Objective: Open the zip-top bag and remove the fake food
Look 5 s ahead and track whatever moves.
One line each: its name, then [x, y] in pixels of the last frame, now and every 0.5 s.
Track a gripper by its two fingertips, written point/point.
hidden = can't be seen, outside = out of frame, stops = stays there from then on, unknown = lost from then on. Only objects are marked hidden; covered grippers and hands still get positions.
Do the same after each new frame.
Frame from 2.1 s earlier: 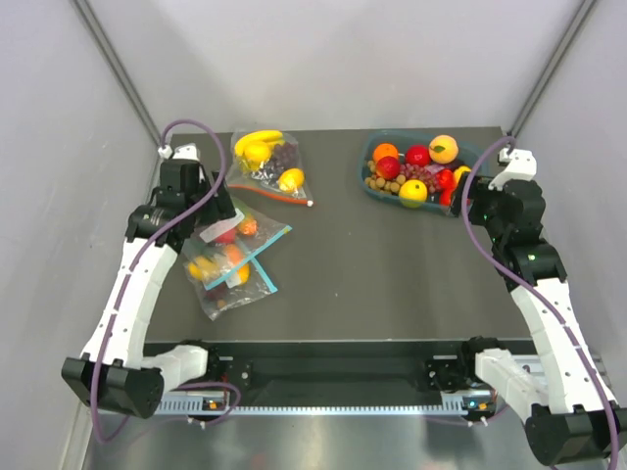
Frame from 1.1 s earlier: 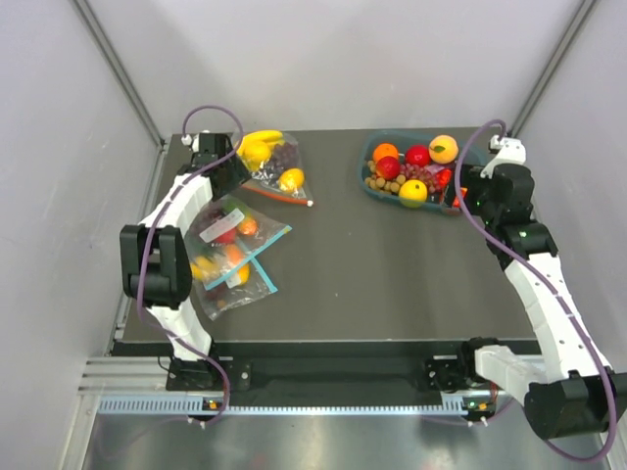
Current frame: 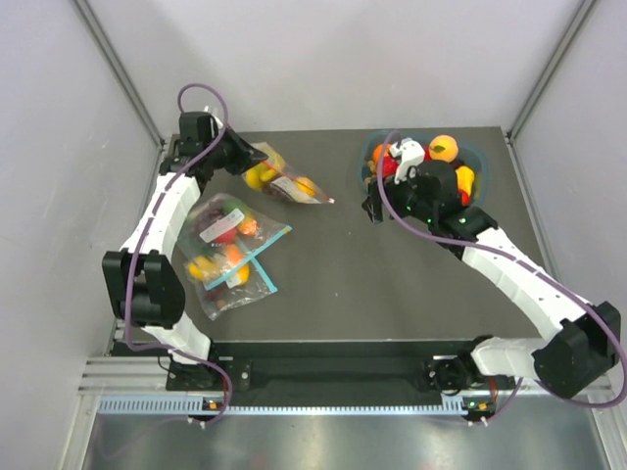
clear zip-top bag of fake fruit with orange zipper: [280, 177] [286, 174] [297, 176] [308, 190] [337, 223] [377, 270] [372, 272] [365, 271] [359, 271] [354, 263] [351, 263]
yellow fake lemon: [303, 188] [311, 186] [322, 190] [335, 210] [364, 238] [393, 272] [391, 271] [391, 267] [391, 261] [385, 256] [383, 255]
robot's left gripper: [265, 156]/[265, 156] [271, 135]/[271, 135] [277, 123]/[277, 123] [295, 138]/[295, 138] [307, 158]/[307, 146] [275, 161]/[297, 156] [324, 207]/[345, 226] [347, 221]/[359, 238] [356, 243]/[356, 243] [348, 240]/[348, 240] [347, 242]/[347, 242]
robot's right gripper: [363, 204]/[393, 191] [358, 238]/[383, 216] [353, 236]/[377, 214] [350, 226]/[369, 205] [354, 216]/[354, 215] [361, 236]/[362, 235] [371, 234]/[372, 233] [369, 235]/[369, 235] [364, 234]/[373, 221] [381, 242]/[393, 226] [377, 229]/[377, 228]

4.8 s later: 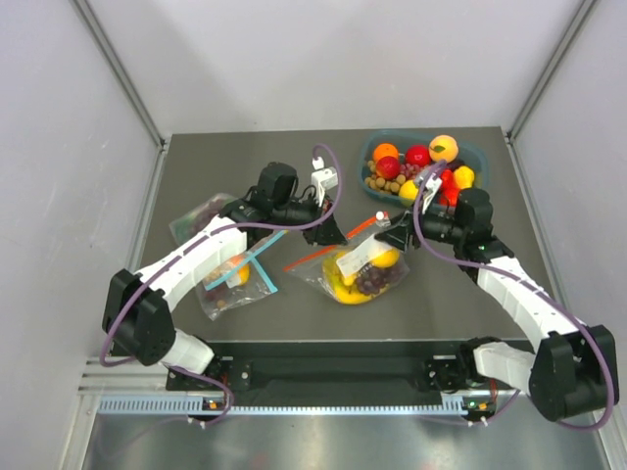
robot's left gripper: [347, 242]/[347, 242] [346, 227]/[355, 236] [364, 205]/[371, 211] [377, 215]/[382, 223] [378, 225]/[383, 231] [379, 231]/[380, 232] [377, 234]/[378, 235] [375, 235]/[375, 236] [372, 237]/[373, 238] [371, 239]/[371, 240] [364, 244]/[365, 245]
robot's right gripper: [376, 233]/[382, 225] [376, 235]/[376, 235] [376, 240]/[376, 240] [377, 241]/[377, 241] [377, 242]/[377, 242] [376, 245]/[378, 239] [374, 240]/[374, 239] [376, 236]/[376, 235] [377, 231]/[379, 227] [372, 236]/[373, 228] [364, 246]/[364, 239]

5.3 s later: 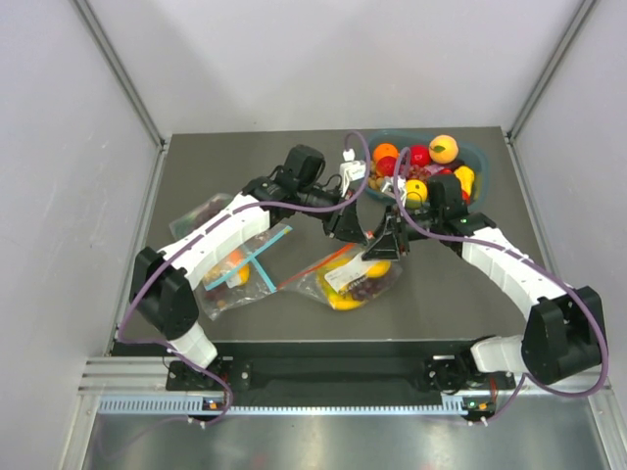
clear zip-top bag of fake fruit with orange zipper: [346, 273] [345, 273] [345, 272] [345, 272] [345, 272] [347, 271] [351, 269] [355, 265] [360, 259] [365, 250] [367, 243]
yellow fake lemon: [375, 264] [375, 264] [374, 264] [374, 264] [374, 264] [376, 263] [379, 262] [382, 258] [387, 253] [391, 243] [394, 234]
robot's left gripper: [367, 241]/[368, 242] [364, 233]/[371, 243] [359, 221]/[369, 231] [361, 223]/[370, 232] [365, 229]/[368, 232] [365, 231]/[366, 232] [363, 234]/[364, 236] [357, 241]/[358, 242] [346, 243]/[347, 245] [334, 243]/[335, 244] [323, 251]/[324, 252]
robot's right gripper: [361, 256]/[361, 250] [362, 250]/[362, 250] [362, 250]/[362, 250] [362, 250]/[362, 250] [362, 250]/[362, 250] [365, 247]/[365, 247] [368, 244]/[368, 244] [372, 240]/[372, 240] [377, 232]/[377, 232] [386, 224]/[386, 224] [394, 210]/[394, 210]

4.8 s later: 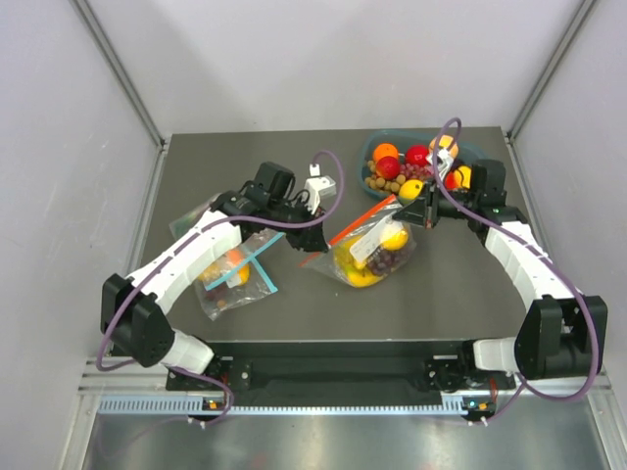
clear zip-top bag of fake fruit with orange zipper: [366, 245] [368, 240] [371, 235] [379, 232] [381, 233] [380, 234] [380, 235] [380, 236] [377, 236] [367, 234] [351, 240]
yellow fake lemon: [393, 237] [395, 230] [395, 225] [402, 222] [403, 221] [401, 223] [400, 224] [398, 225] [392, 221] [378, 216] [353, 214]
robot's left gripper: [326, 248]/[327, 249] [318, 255]/[319, 256] [314, 254]/[315, 255] [346, 258]/[347, 259] [364, 256]/[365, 258] [365, 258]/[366, 260] [351, 239]/[376, 260] [361, 217]/[390, 229] [383, 220]/[385, 221] [332, 197]/[332, 197] [320, 217]/[320, 217]
robot's right gripper: [393, 215]/[393, 215] [396, 206]/[396, 206] [397, 199]/[397, 199] [408, 194]/[420, 192] [399, 203]/[415, 203] [399, 218]/[406, 219] [396, 220]/[396, 220] [400, 225]/[400, 225] [400, 227]/[401, 227] [392, 216]/[392, 216] [388, 227]/[388, 227]

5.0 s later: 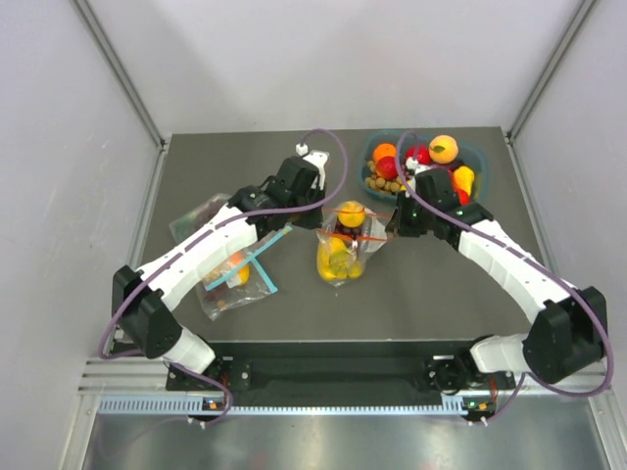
yellow fake lemon: [351, 213] [351, 211] [347, 212] [346, 212] [346, 211] [346, 211] [342, 209] [336, 207] [335, 210] [335, 217] [355, 205]
robot's left gripper: [320, 218]/[320, 218] [326, 213]/[326, 213] [330, 217]/[330, 217] [333, 220]/[333, 220] [332, 219]/[332, 219] [336, 219]/[336, 219] [333, 219]/[333, 219] [322, 216]/[322, 216] [319, 212]/[319, 212] [312, 210]/[312, 210] [310, 216]/[310, 216]
robot's right gripper: [387, 229]/[387, 229] [390, 207]/[393, 207] [387, 196]/[416, 193] [334, 196]/[354, 189] [343, 220]/[361, 218] [341, 218]/[364, 214] [328, 216]/[351, 211] [317, 212]/[342, 204] [318, 214]/[334, 208] [333, 219]/[350, 213] [339, 214]/[354, 209]

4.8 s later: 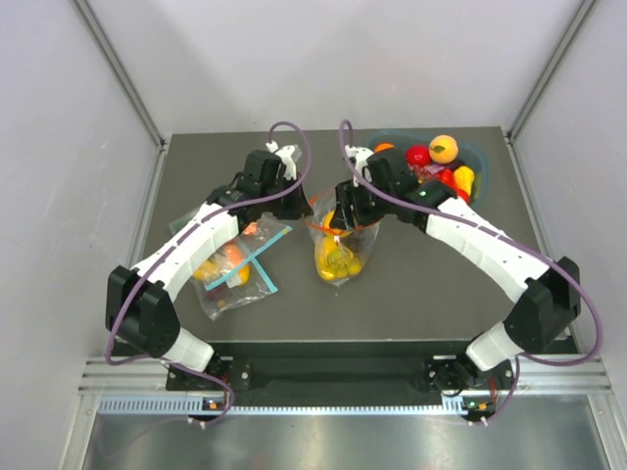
yellow fake lemon: [336, 222] [376, 186] [422, 155] [442, 184] [443, 190] [443, 193] [443, 192] [443, 192] hidden hidden [443, 192]
robot's right gripper: [334, 223]/[350, 217] [356, 190]/[371, 188] [424, 151]/[441, 154] [438, 181]/[455, 185] [437, 190]/[455, 192] [432, 189]/[458, 192] [442, 167]/[474, 169] [365, 168]/[393, 160] [324, 207]/[342, 199] [333, 240]/[350, 230] [334, 234]/[355, 224]

